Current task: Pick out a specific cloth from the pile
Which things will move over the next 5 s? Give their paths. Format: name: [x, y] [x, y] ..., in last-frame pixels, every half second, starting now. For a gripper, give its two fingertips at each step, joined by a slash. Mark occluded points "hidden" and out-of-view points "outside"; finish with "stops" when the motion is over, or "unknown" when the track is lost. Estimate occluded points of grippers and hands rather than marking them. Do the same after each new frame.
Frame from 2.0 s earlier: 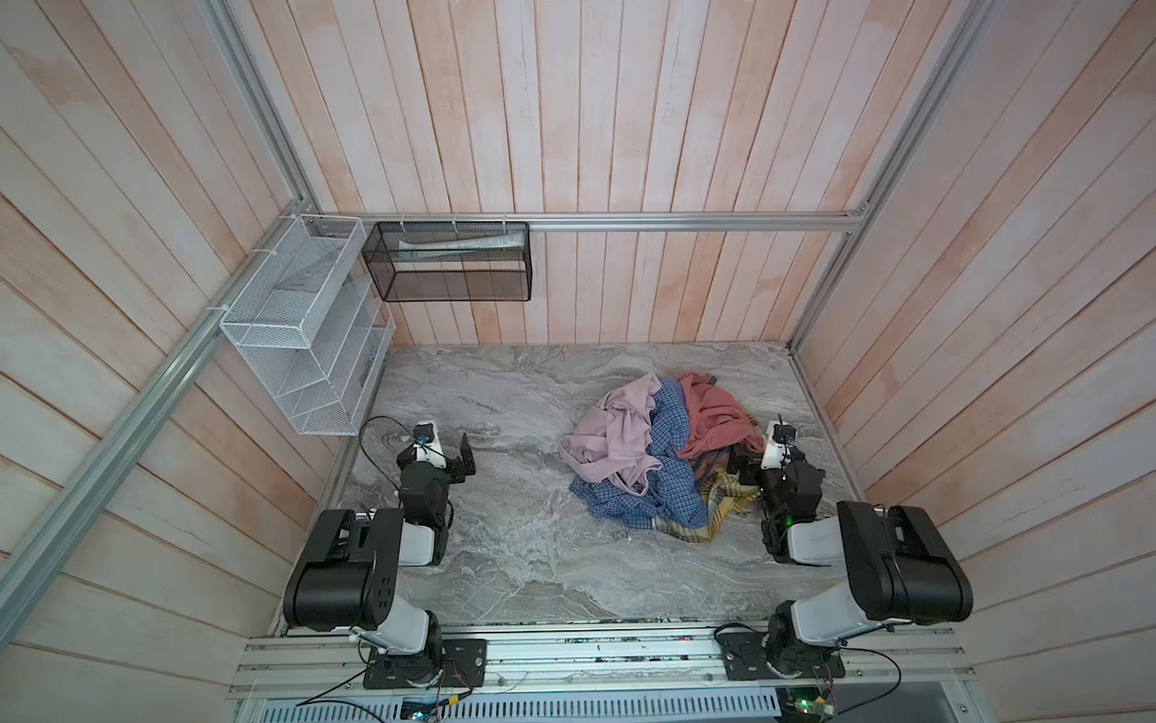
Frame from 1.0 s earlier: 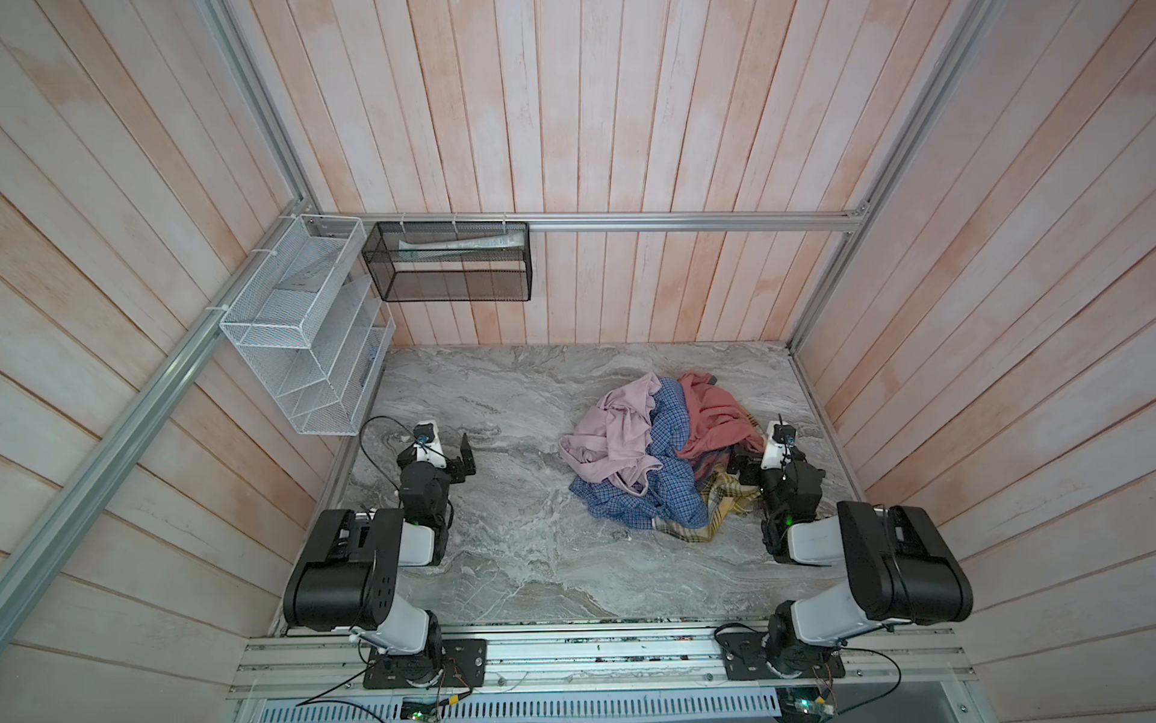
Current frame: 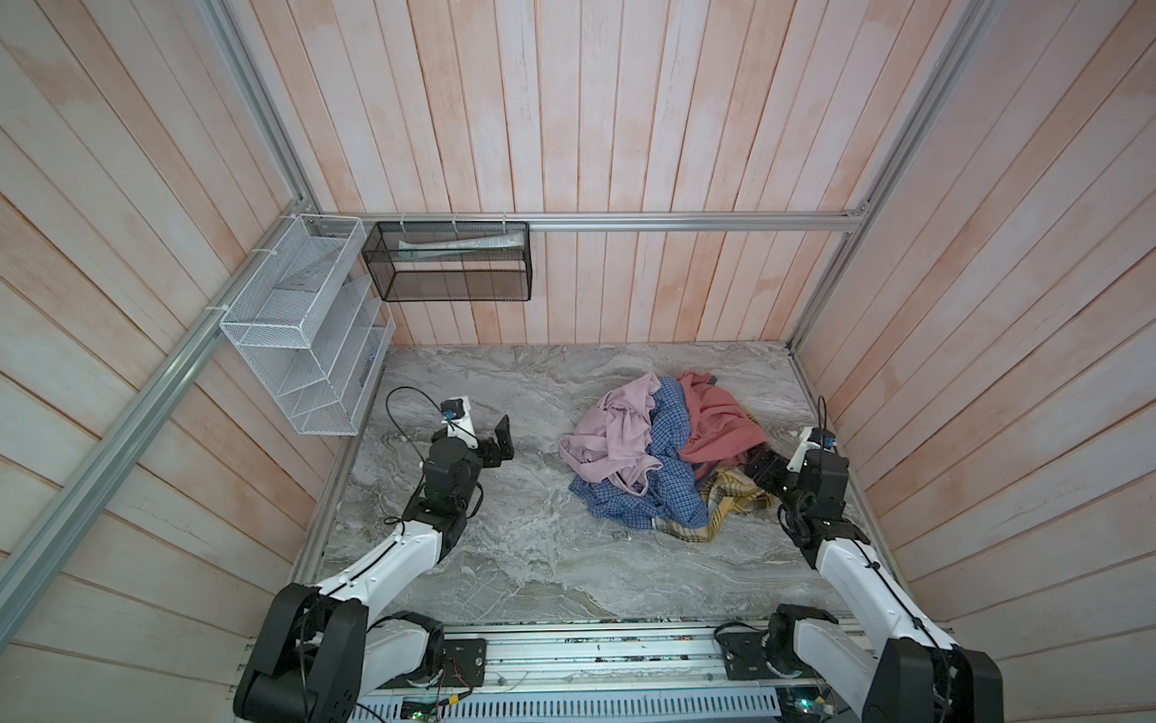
yellow plaid cloth: [715, 495] [715, 495] [715, 495] [715, 495] [715, 495] [715, 486] [719, 463] [725, 445] [732, 418] [733, 394] [726, 390]
light pink cloth: [614, 436] [614, 436] [614, 436] [614, 436] [614, 436] [612, 436] [607, 432] [602, 433] [594, 437] stops
red cloth: [717, 423] [717, 423] [717, 423] [717, 423] [717, 423] [712, 418] [704, 403] [694, 399] [680, 383] [665, 371] [670, 380]
robot's left gripper: [462, 421]/[506, 418] [484, 431]/[528, 430] [476, 442]/[520, 441] [470, 450]/[515, 446] stops
robot's right gripper: [753, 449]/[784, 467] [768, 433]/[801, 454] [716, 469]/[748, 485] [727, 491]/[760, 509] [728, 491]/[741, 498] [730, 469]/[732, 470] [737, 423]/[739, 424] [741, 395]/[743, 395] [754, 358]/[757, 358] [766, 326]/[769, 326] [738, 326]/[741, 326]

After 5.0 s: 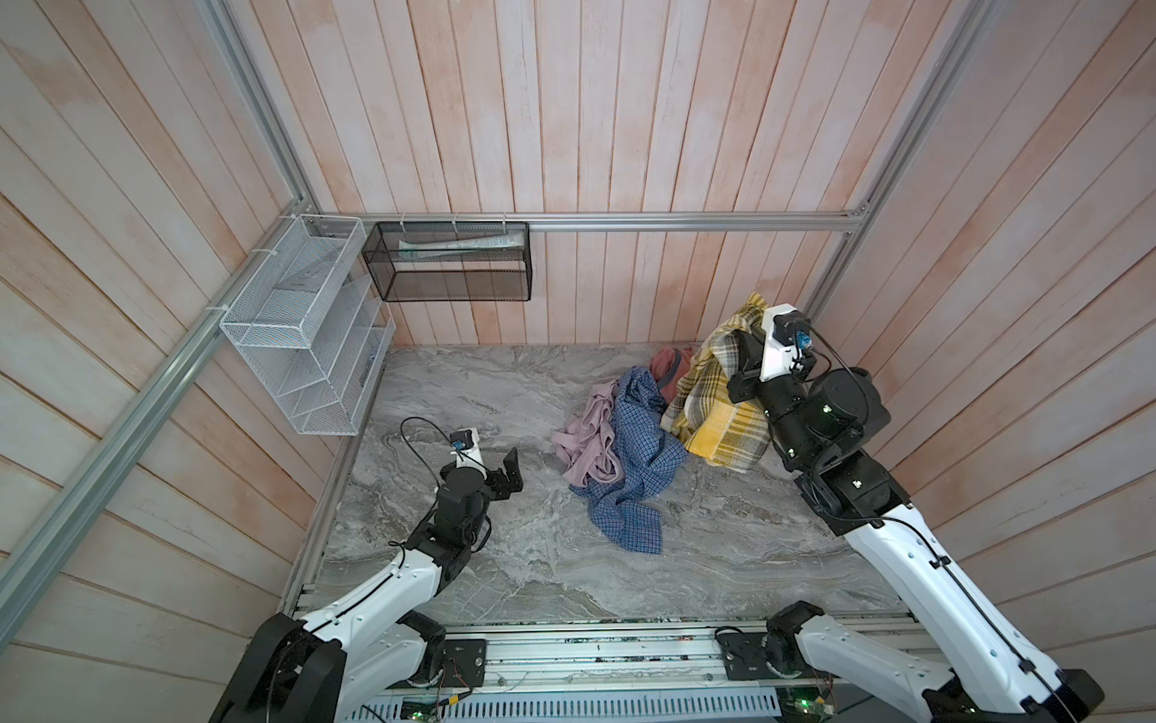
yellow plaid cloth: [726, 390] [732, 371] [733, 350] [700, 340] [662, 318] [565, 347] [488, 375] [468, 415] [463, 459] [468, 477] [468, 477]
robot's left gripper: [471, 456]/[515, 451] [483, 450]/[526, 447] [501, 442]/[544, 443] [518, 429]/[560, 433] [500, 432]/[543, 436] [477, 442]/[521, 441] [432, 463]/[477, 449] [410, 481]/[454, 459] [398, 490]/[440, 462] [399, 495]/[441, 463] [410, 486]/[453, 458]
robot's right gripper: [738, 326]/[741, 326] [764, 292]/[766, 291] [772, 273]/[775, 272] [771, 239]/[774, 238] [707, 212]/[708, 211] [597, 224]/[597, 224] [480, 289]/[480, 288] [465, 385]/[466, 384] [457, 434]/[458, 433] [464, 466]/[472, 462] [470, 451]/[496, 432]

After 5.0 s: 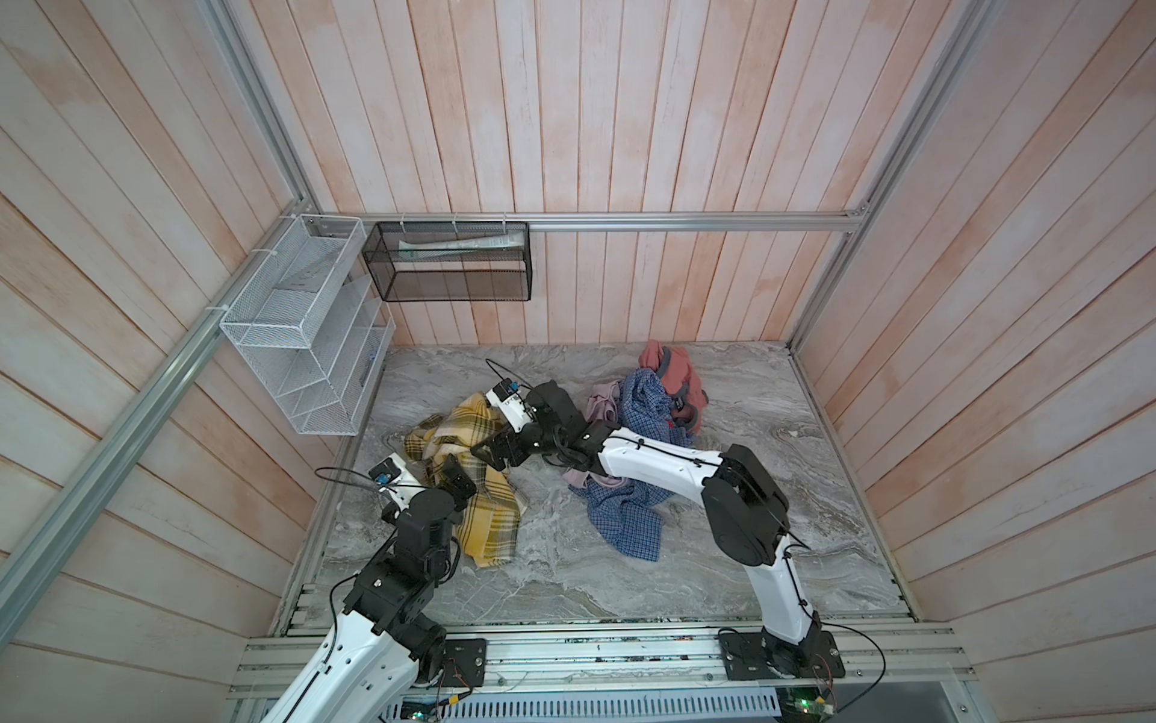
yellow plaid cloth: [468, 477] [470, 474] [468, 466] [468, 448] [466, 436] [468, 433] stops
robot's left gripper: [410, 486]/[453, 458] [440, 507]/[483, 483] [445, 498]/[484, 478] [455, 481]/[487, 467] [456, 468]/[488, 454] [456, 460]/[492, 445] [444, 454]/[484, 436] [428, 462]/[470, 439] [459, 481]/[503, 464] [478, 504]/[513, 491] [479, 478]/[483, 477]
robot's right gripper: [470, 451]/[496, 432] [533, 427]/[565, 406] [574, 418]/[607, 400] [641, 403]/[680, 390] [725, 425]/[773, 425] [744, 440]/[791, 448] [740, 440]/[785, 446] stops

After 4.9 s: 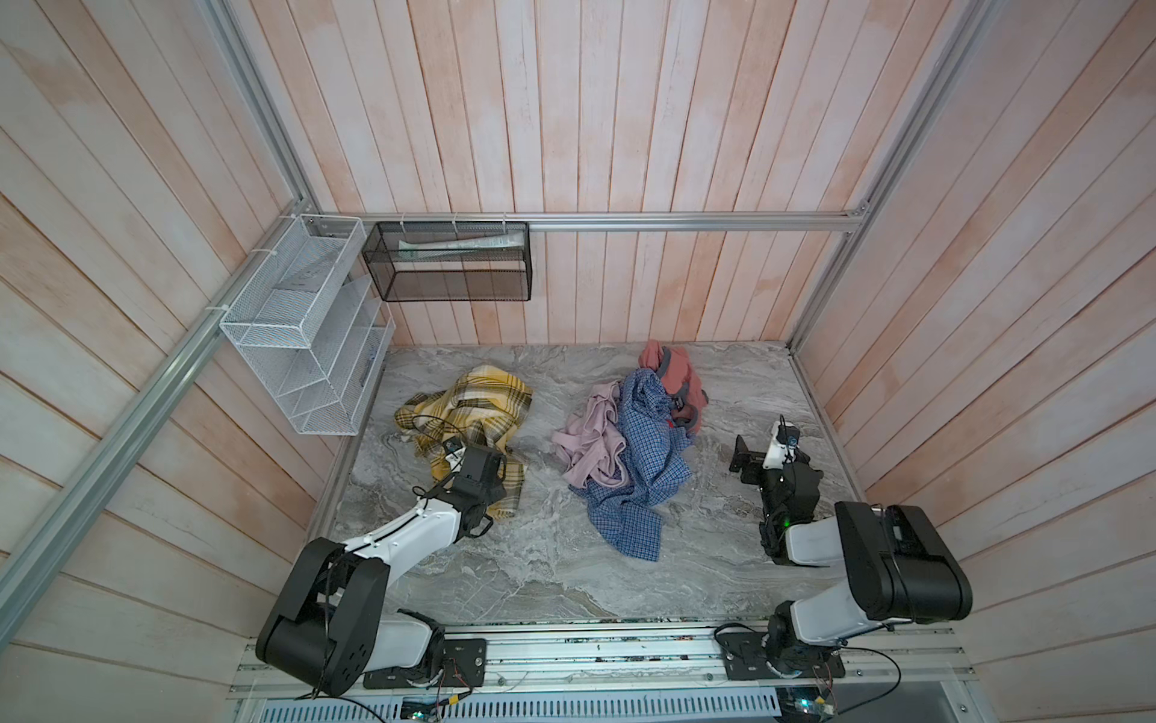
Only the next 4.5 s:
robot's left gripper: [478, 486]/[486, 482] [476, 456]/[476, 456] [435, 445]/[436, 445] [422, 453]/[440, 446] [404, 461]/[447, 443] [407, 459]/[453, 439] [416, 457]/[464, 450] [419, 448]/[465, 443] [420, 436]/[464, 432] [426, 436]/[470, 435]

